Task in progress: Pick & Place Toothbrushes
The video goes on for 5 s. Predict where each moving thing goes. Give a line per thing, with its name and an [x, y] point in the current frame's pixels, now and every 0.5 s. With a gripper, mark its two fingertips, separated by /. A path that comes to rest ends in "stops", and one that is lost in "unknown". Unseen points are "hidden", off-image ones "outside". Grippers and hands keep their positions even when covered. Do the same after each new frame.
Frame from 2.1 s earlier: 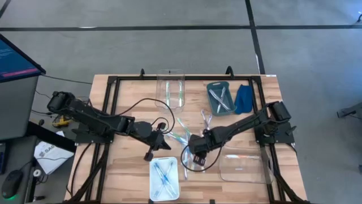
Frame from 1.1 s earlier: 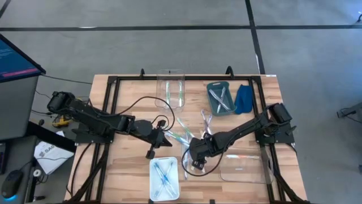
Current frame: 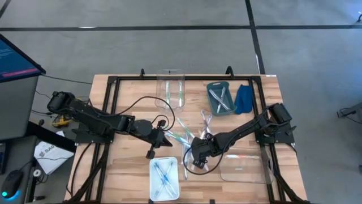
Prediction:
robot's right gripper: [196, 155]/[199, 149] [197, 154]/[199, 151] [199, 152]/[199, 152] [201, 151]/[201, 151] [199, 147]/[199, 147] [214, 144]/[214, 144] [218, 150]/[218, 150] [234, 164]/[234, 164] [248, 162]/[248, 162] [247, 163]/[247, 163] [242, 161]/[242, 161]

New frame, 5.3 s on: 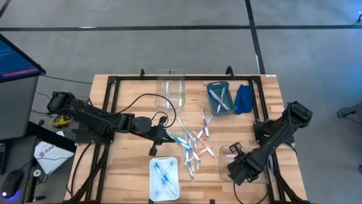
robot's right gripper: [239, 161]/[239, 161] [239, 161]/[239, 161] [241, 159]/[241, 159] [240, 160]/[239, 155] [236, 164]/[234, 155] [222, 156]/[221, 147] [209, 147]/[209, 140] [205, 127]/[208, 119] [203, 130]/[206, 123] [197, 136]/[197, 128] [185, 130]/[187, 123]

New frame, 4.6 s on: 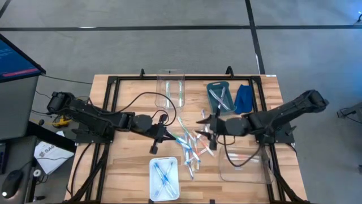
green and white toothbrush: [187, 130] [187, 130] [187, 130] [187, 130] [187, 130] [187, 130] [188, 130] [188, 130] [187, 129] [188, 125] [186, 117]
robot's left gripper: [176, 139]/[176, 139] [175, 139]/[175, 139] [174, 139]/[174, 139] [170, 140]/[170, 140] stops
robot's right gripper: [196, 132]/[197, 124] [184, 131]/[187, 124] [188, 131]/[190, 126] [190, 134]/[193, 128] [190, 134]/[193, 127] [188, 136]/[191, 129] [191, 136]/[193, 131] [191, 133]/[193, 130] [192, 132]/[192, 131] [193, 129]/[193, 129] [192, 120]/[192, 120]

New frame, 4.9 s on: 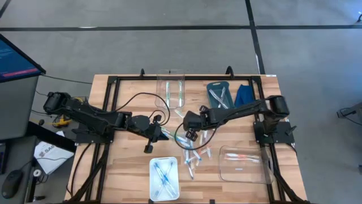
green and white toothbrush: [187, 120] [183, 109] [176, 118] [184, 118] [190, 123] [188, 119] [185, 117] [182, 116] [180, 116] [181, 116] [183, 115]
robot's left gripper: [168, 140]/[168, 140] [170, 139]/[170, 139] [168, 134]/[168, 134] [166, 119]/[166, 119] [184, 121]/[183, 124] [184, 118]/[182, 126] [184, 117]/[182, 127] [184, 116]/[183, 126] [184, 119]/[183, 123] [184, 120]/[184, 121] [185, 116]/[185, 117]
robot's right gripper: [192, 123]/[192, 123] [191, 114]/[191, 114] [184, 123]/[184, 123] [190, 125]/[190, 125] [195, 130]/[195, 130] [191, 126]/[191, 126] [189, 124]/[189, 124] [186, 121]/[186, 121] [186, 122]/[186, 122] [186, 123]/[186, 121] [185, 129]/[187, 115]

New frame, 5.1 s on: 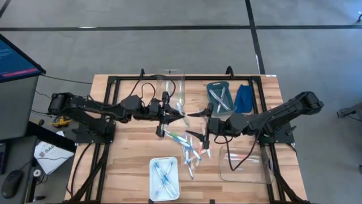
green and white toothbrush: [184, 115] [183, 90] [180, 60] [186, 66] [180, 76] [179, 85] [177, 89] [177, 90] [178, 91] stops
robot's left gripper: [185, 114]/[185, 115] [186, 93]/[186, 94] [179, 57]/[180, 57] [186, 66]/[187, 65] [180, 74]/[181, 74] [178, 84]/[179, 84] [176, 90]/[177, 90] [177, 89]/[178, 89] [178, 90]/[178, 90] [179, 92]/[180, 92] [180, 94]/[181, 94]
robot's right gripper: [185, 130]/[188, 115] [197, 125]/[199, 109] [209, 121]/[210, 106] [208, 119]/[211, 105] [208, 113]/[211, 100] [208, 114]/[212, 100] [208, 114]/[212, 101] [208, 113]/[212, 100] [208, 113]/[212, 100] [208, 113]/[212, 99] [208, 100]/[214, 88]

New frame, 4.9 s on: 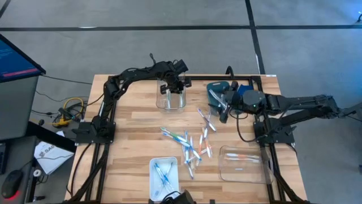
robot's left gripper: [180, 94]/[181, 94] [179, 99]/[180, 99] [179, 100]/[180, 100] [178, 101]/[183, 100] [178, 102]/[184, 100] [177, 98]/[183, 96] [176, 100]/[182, 98] [175, 95]/[181, 93] [175, 97]/[182, 95] [176, 98]/[182, 96] [169, 87]/[175, 84]
robot's right gripper: [208, 104]/[213, 91] [210, 92]/[216, 81] stops

